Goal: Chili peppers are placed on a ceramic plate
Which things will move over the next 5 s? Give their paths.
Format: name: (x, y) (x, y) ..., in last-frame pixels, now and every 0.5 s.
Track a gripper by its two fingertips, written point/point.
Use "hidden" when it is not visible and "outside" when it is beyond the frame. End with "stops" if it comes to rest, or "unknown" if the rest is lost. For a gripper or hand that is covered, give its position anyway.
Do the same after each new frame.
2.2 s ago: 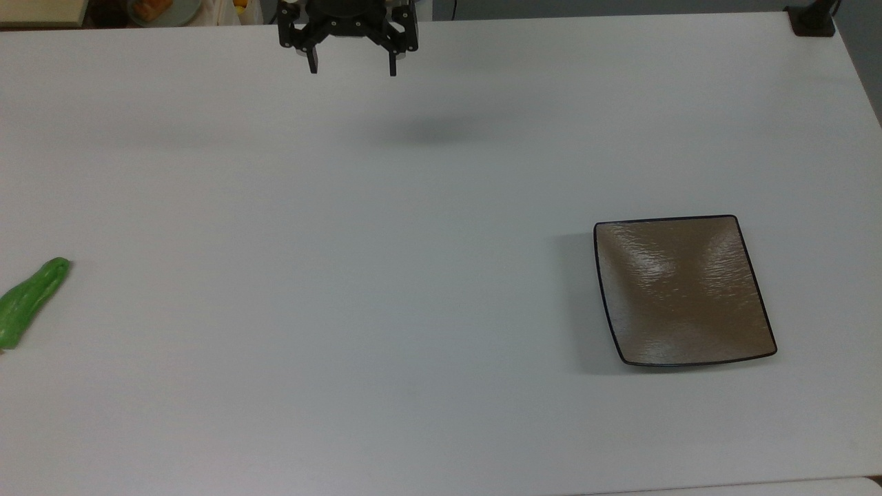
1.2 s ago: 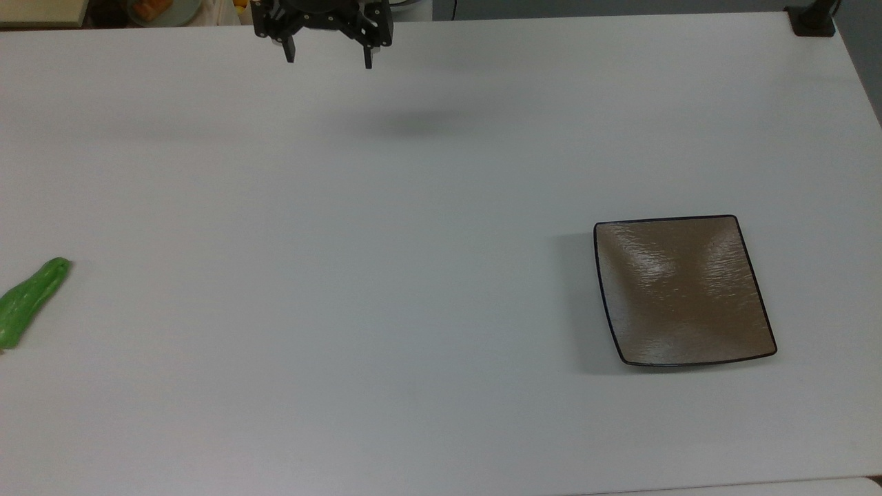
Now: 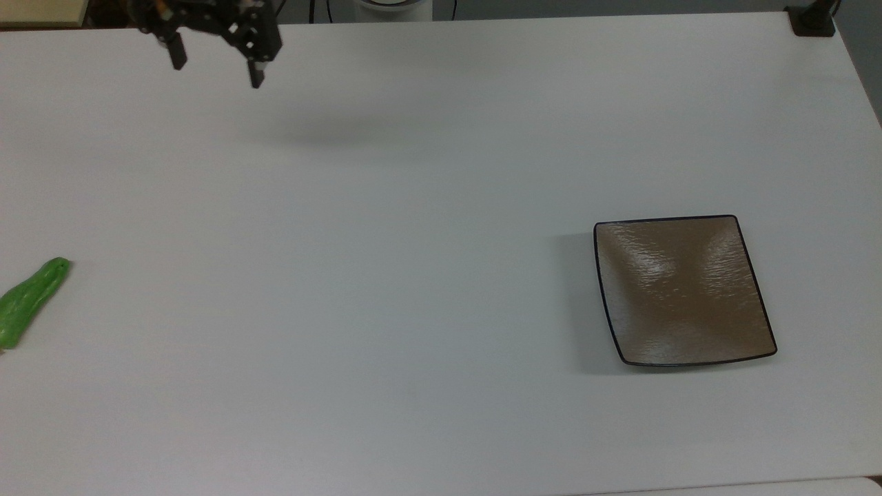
green chili pepper: (25, 306) (25, 306) (25, 306) (25, 306) (25, 306) (25, 306) (19, 309) (12, 304) (36, 290) (136, 273) (268, 261)
gripper: (186, 67)/(258, 84) (114, 141)/(178, 167) (32, 198)/(84, 231) (2, 240)/(47, 273) outside/(37, 291) (16, 279)/(50, 307) (28, 295)/(41, 306) (12, 295)/(27, 307) (36, 275)/(54, 286) (140, 244)/(161, 253) (265, 236)/(286, 244)

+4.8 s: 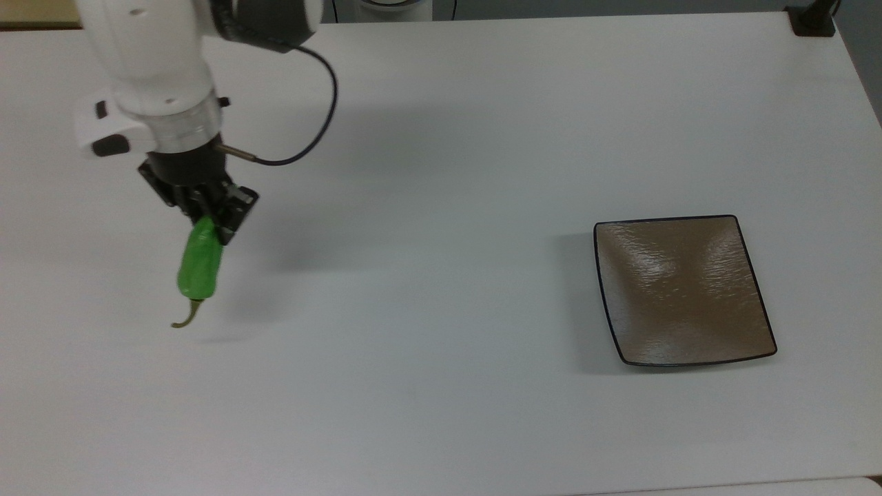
green chili pepper: (201, 258) (354, 266) (495, 257) (576, 258) (643, 252) (680, 268) (693, 279) stops
gripper: (202, 231)/(223, 240) (356, 239)/(377, 246) (492, 233)/(515, 239) (567, 237)/(591, 241) (639, 230)/(663, 233) (647, 234)/(713, 243) (617, 220)/(686, 229) (541, 154)/(605, 152) (431, 106)/(495, 104) (354, 60)/(424, 63) (332, 69)/(402, 74)

